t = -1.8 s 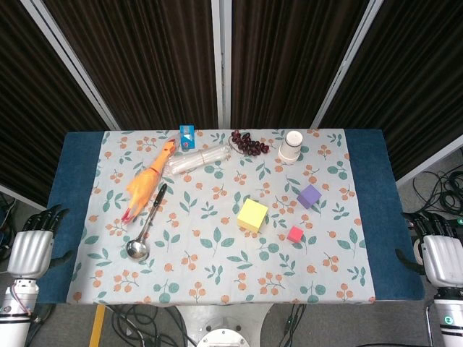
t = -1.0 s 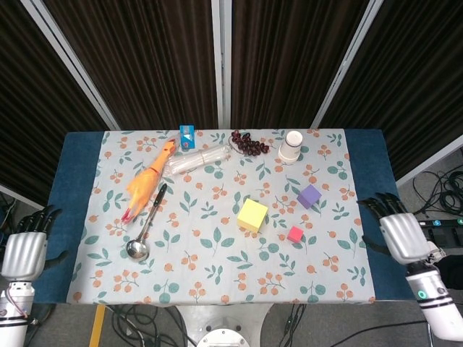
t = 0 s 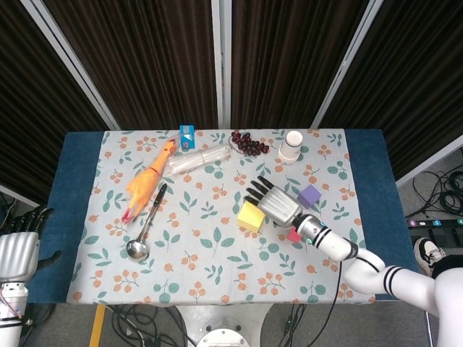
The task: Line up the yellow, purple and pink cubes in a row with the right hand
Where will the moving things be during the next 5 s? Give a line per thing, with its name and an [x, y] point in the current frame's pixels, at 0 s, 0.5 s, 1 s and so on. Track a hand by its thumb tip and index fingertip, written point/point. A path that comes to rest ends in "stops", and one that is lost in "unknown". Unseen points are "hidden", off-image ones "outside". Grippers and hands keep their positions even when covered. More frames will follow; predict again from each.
right robot hand: [272, 221]/[245, 197] [258, 226]/[233, 203] [262, 218]/[243, 194] [259, 219]/[246, 192] [257, 222]/[243, 186] [271, 211]/[256, 169] [266, 205]/[251, 164] [261, 212]/[243, 173] [260, 223]/[242, 184] [271, 220]/[254, 180] [305, 209]/[293, 178]

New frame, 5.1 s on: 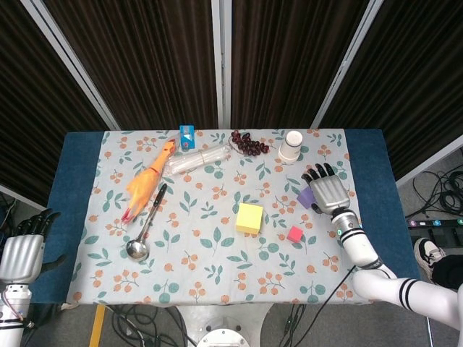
purple cube: [309, 197] [309, 197] [308, 197] [297, 201] [278, 208] [274, 215] [270, 217] stops
right robot hand: [313, 206]/[302, 177] [320, 207]/[309, 179] [314, 206]/[303, 182] [304, 209]/[295, 188] [285, 217]/[277, 194] [280, 223]/[273, 201] [276, 226]/[269, 204] [272, 225]/[265, 203] [272, 228]/[263, 202] [281, 228]/[273, 200] [277, 230]/[268, 202]

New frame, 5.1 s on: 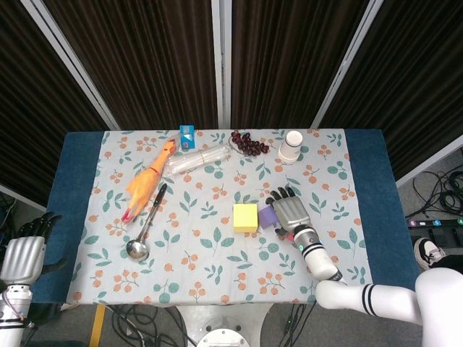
right robot hand: [276, 231]/[267, 202] [280, 235]/[272, 205] [289, 220]/[281, 191] [281, 226]/[271, 200] [277, 231]/[266, 206] [276, 232]/[265, 207] [280, 225]/[270, 197] [282, 220]/[273, 188] [277, 220]/[267, 186] [274, 221]/[263, 188] [274, 221]/[262, 188]

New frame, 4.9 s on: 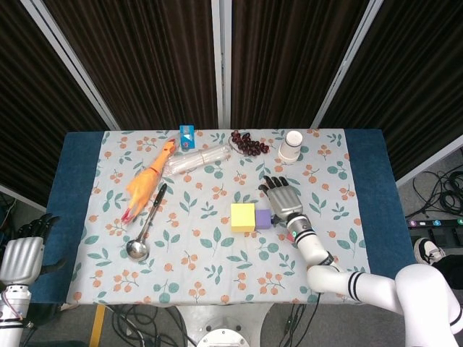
pink cube: [295, 234] [295, 234] [295, 234] [295, 234] [294, 235] [296, 221] [280, 218] stops
right robot hand: [271, 221]/[260, 188] [283, 220]/[273, 187] [303, 236]/[287, 211] [302, 239]/[284, 218] [300, 241]/[287, 226] [302, 228]/[292, 212] [284, 226]/[279, 208] [281, 225]/[276, 208] [279, 228]/[274, 210] [282, 227]/[277, 204] [280, 225]/[273, 201]

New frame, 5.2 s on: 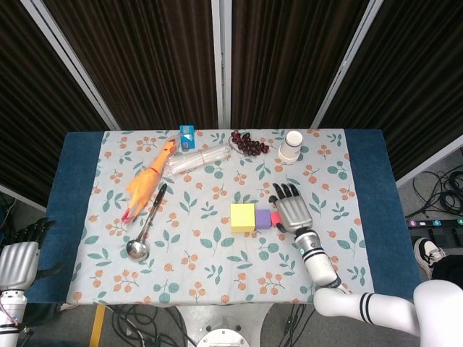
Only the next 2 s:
right robot hand: [278, 225]/[271, 200] [294, 219]/[287, 194] [284, 222]/[277, 194] stops

